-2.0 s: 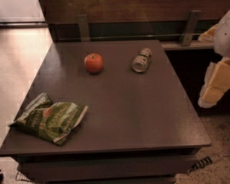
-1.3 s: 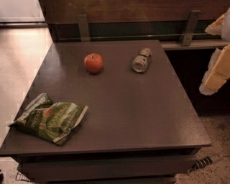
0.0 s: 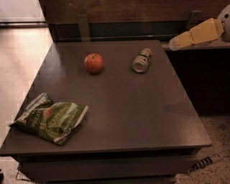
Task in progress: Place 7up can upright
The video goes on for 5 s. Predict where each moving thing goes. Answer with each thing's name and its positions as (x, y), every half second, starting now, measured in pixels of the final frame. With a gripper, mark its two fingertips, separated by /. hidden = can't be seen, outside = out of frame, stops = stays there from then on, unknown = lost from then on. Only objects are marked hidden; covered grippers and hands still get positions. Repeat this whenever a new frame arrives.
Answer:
robot gripper with yellow fingers: (171, 46)/(212, 45) (168, 38)/(216, 44) (165, 35)/(216, 43) (151, 31)/(206, 40) (142, 29)/(197, 41) (142, 31)/(192, 44) (139, 35)/(185, 50) (138, 35)/(185, 50) (134, 36)/(180, 51) (130, 39)/(174, 53) (127, 43)/(170, 57)

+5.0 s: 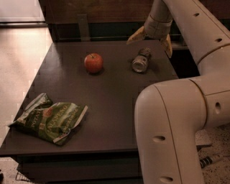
silver 7up can: (142, 60) (142, 60) (142, 60) (142, 60) (142, 58) (141, 58) (142, 57) (151, 55) (157, 47) (162, 36) (168, 26)
robot gripper with yellow fingers: (127, 43)/(170, 57) (126, 45)/(169, 58) (128, 50)/(165, 63) (133, 57)/(153, 63) (133, 56)/(151, 61) (132, 56)/(149, 61) (133, 56)/(151, 60) (141, 52)/(158, 58) (147, 45)/(162, 48) (152, 36)/(163, 33) (157, 26)/(165, 19)

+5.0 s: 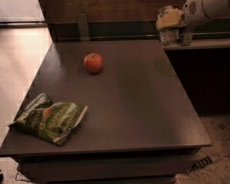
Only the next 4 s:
silver 7up can: (168, 26) (165, 24) (165, 22) (159, 26) (149, 33) (145, 40) (141, 51) (140, 56) (139, 61)
robot gripper with yellow fingers: (157, 26)/(165, 19) (155, 25)/(162, 18) (155, 26)/(162, 17) (150, 29)/(156, 20) (141, 36)/(147, 26) (137, 44)/(143, 34) (133, 54)/(139, 44) (133, 60)/(139, 49) (132, 65)/(139, 54)

